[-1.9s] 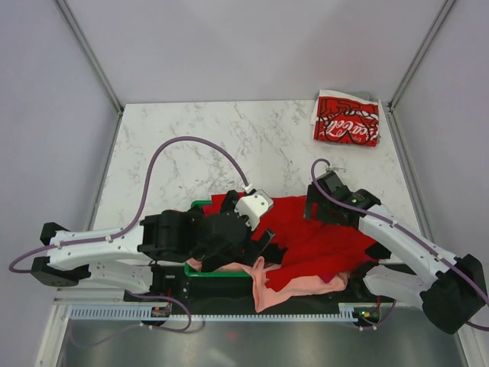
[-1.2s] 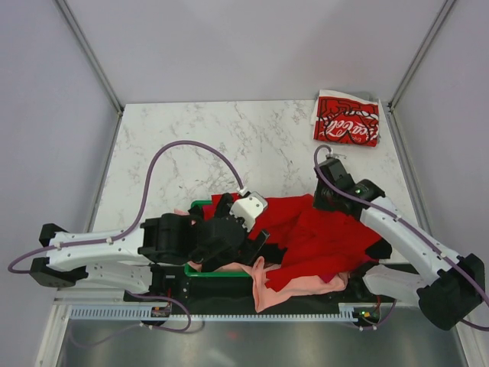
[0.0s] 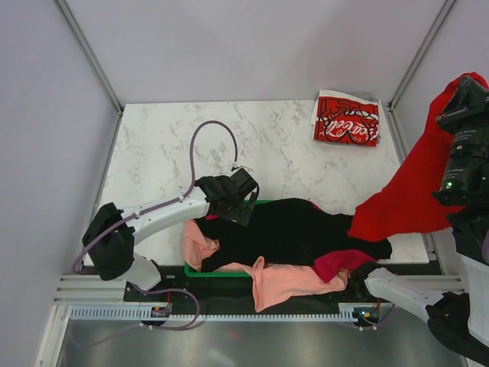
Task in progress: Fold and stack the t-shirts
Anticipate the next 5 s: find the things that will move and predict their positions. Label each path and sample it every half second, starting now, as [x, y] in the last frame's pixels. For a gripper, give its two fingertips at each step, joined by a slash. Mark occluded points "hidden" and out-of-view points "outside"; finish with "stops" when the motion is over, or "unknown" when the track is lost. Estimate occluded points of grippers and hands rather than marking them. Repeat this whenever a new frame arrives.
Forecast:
red t-shirt: [424, 180] [394, 157] [424, 164] [391, 175] [358, 186] [343, 190] [338, 190] [327, 185] [251, 164] [229, 187] [233, 216]
green plastic bin: [238, 239] [238, 239] [257, 233] [206, 197] [155, 162] [138, 151] [134, 152] [123, 150] stops
black t-shirt: [287, 233] [287, 233] [290, 220] [227, 181] [163, 142] [141, 130] [137, 131] [129, 129] stops
salmon pink t-shirt: [266, 269] [266, 269] [278, 258] [231, 208] [184, 159] [164, 145] [158, 145] [151, 145] stops
magenta t-shirt: [294, 242] [294, 242] [300, 230] [235, 186] [169, 142] [146, 132] [141, 136] [135, 134] stops
robot's left gripper: [218, 210]/[242, 219] [250, 189]/[265, 205] [253, 199]/[253, 199] [185, 161]/[186, 162] [115, 143]/[121, 141] [112, 129]/[134, 121] [185, 135]/[206, 132] [163, 142]/[182, 133] [138, 114]/[162, 103] [147, 189]/[171, 178] [175, 204]/[192, 197]
robot's right gripper: [470, 75]/[470, 75] [461, 88]/[461, 88] [485, 87]/[485, 87] [473, 99]/[473, 99] [384, 128]/[384, 128] [353, 137]/[353, 137] [347, 137]/[347, 137] [322, 134]/[322, 134] [281, 95]/[281, 95] [318, 185]/[346, 191] [310, 202]/[333, 210]

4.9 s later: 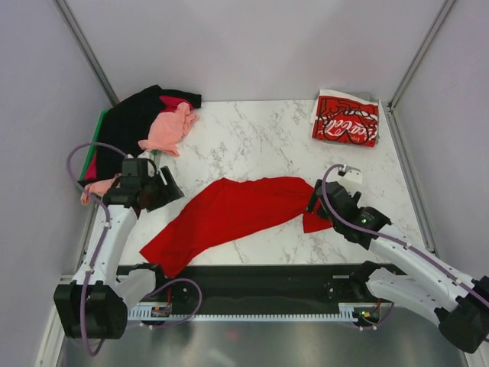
red t-shirt: [233, 216] [233, 216] [233, 216] [233, 216] [233, 216] [233, 215] [232, 213] [228, 210] [227, 207] [226, 199] [256, 157]
robot's left gripper: [166, 202]/[183, 194] [218, 225]/[234, 223] [230, 222]/[243, 220] [231, 221]/[242, 220] [241, 206]/[241, 206] [220, 163]/[220, 163] [218, 171]/[218, 171] [206, 159]/[206, 159] [197, 157]/[197, 157] [188, 130]/[188, 130] [137, 95]/[137, 95]
robot's right gripper: [310, 201]/[334, 208] [309, 203]/[330, 210] [308, 204]/[328, 211] [307, 205]/[327, 212] [308, 205]/[329, 213] [313, 202]/[335, 211] [311, 202]/[332, 210] [314, 215]/[329, 222] [314, 223]/[319, 226] [323, 171]/[323, 171] [407, 107]/[407, 107]

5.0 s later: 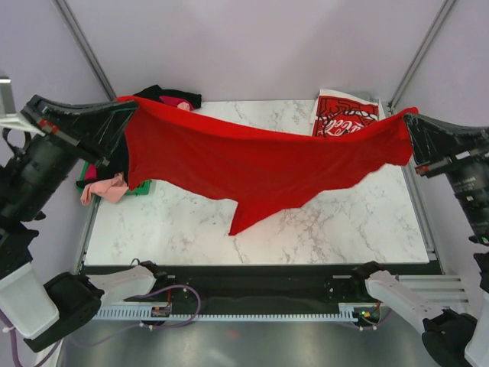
red t-shirt: [260, 157] [294, 206] [249, 178] [251, 173] [252, 170] [255, 172] [257, 174] [257, 174] [257, 174] [258, 177] [258, 178]
robot's left gripper: [136, 98]/[136, 98] [104, 123]/[104, 123] [165, 111]/[172, 108] [169, 151]/[191, 142] [198, 206]/[218, 198] [177, 200]/[194, 187] [175, 197]/[195, 185] [168, 229]/[184, 213] [169, 233]/[183, 217] [169, 233]/[181, 219] [175, 238]/[188, 228]
robot's right gripper: [410, 110]/[410, 110] outside [286, 77]/[311, 71] [292, 124]/[317, 122] [289, 161]/[309, 165] [319, 162]/[336, 174] [312, 161]/[331, 170] [324, 215]/[343, 227] [325, 232]/[325, 232] [343, 219]/[343, 219] [339, 232]/[339, 232]

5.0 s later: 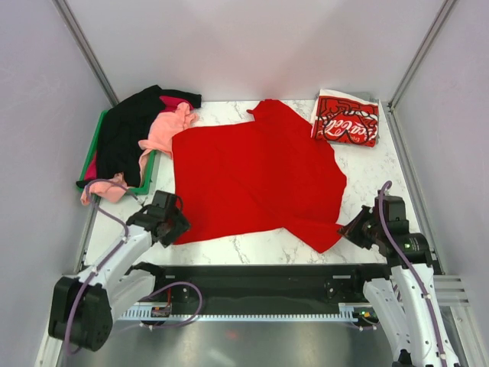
red t-shirt: [258, 178] [258, 178] [258, 178] [257, 178] [256, 181] [254, 185] [254, 179] [254, 176] [254, 176] [254, 176] [253, 163]
robot's left gripper: [175, 238]/[188, 228] [170, 243]/[183, 233] [178, 239]/[182, 235] [180, 224]/[180, 224] [175, 223]/[175, 223] [167, 233]/[167, 233] [171, 215]/[171, 215] [170, 210]/[186, 192] [164, 219]/[179, 199] [169, 231]/[181, 211] [178, 210]/[178, 210]
robot's right gripper: [339, 232]/[339, 232] [337, 229]/[337, 229] [337, 228]/[337, 228] [339, 228]/[339, 228] [347, 231]/[347, 231] [348, 234]/[348, 234] [338, 183]/[338, 183] [307, 148]/[328, 153] [327, 191]/[342, 200] [324, 207]/[335, 214] [333, 204]/[333, 204]

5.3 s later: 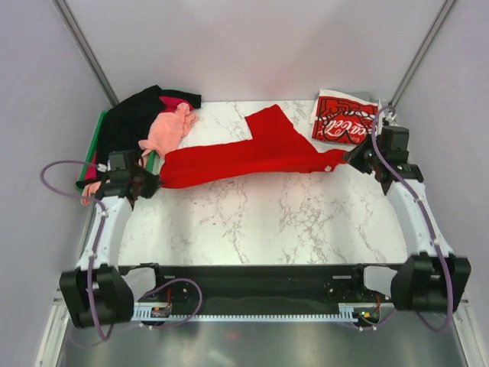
red t-shirt: [252, 153] [251, 189] [253, 198] [254, 200] [254, 200] [254, 200] [254, 200] [254, 200] [254, 200] [256, 200] [257, 198]
robot's left gripper: [162, 182]/[162, 182] [172, 230]/[172, 230] [168, 244]/[177, 220] [132, 209]/[151, 187] [132, 207]/[154, 190] [141, 204]/[163, 189] [142, 203]/[164, 189] [142, 203]/[164, 189] [142, 202]/[165, 188] [151, 185]/[173, 175] [162, 177]/[178, 170]
robot's right gripper: [345, 158]/[345, 158] [342, 215]/[342, 215] [333, 218]/[349, 238] [307, 160]/[330, 172] [263, 106]/[282, 110] [246, 117]/[261, 118] [264, 116]/[279, 118] [253, 124]/[266, 124] [261, 126]/[261, 126] [281, 117]/[281, 117] [301, 118]/[301, 118]

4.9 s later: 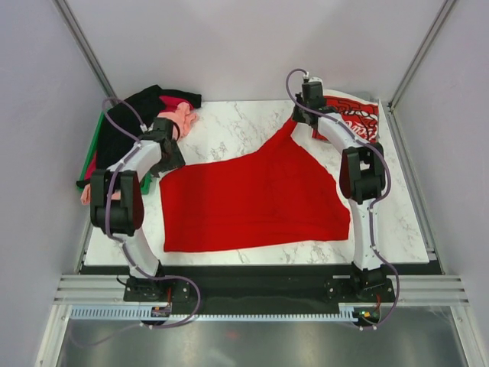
red t-shirt: [257, 199] [258, 196] [258, 195] [258, 195] [258, 197] [258, 207] stops
robot's left gripper: [160, 175]/[178, 168] [167, 170]/[179, 166] [170, 166]/[185, 160] [182, 164]/[184, 163] [178, 163]/[178, 163] [175, 181]/[175, 181] [171, 182]/[171, 182] [154, 192]/[175, 180] [161, 185]/[183, 174] [209, 189]/[227, 186] [201, 188]/[217, 186]
robot's right gripper: [297, 116]/[297, 116] [306, 118]/[306, 118] [305, 118]/[305, 118] [302, 119]/[302, 119] [294, 132]/[294, 132] [304, 168]/[304, 168] [317, 187]/[317, 187] [320, 196]/[332, 199] [311, 193]/[331, 202] [297, 201]/[318, 209] [296, 200]/[317, 207]

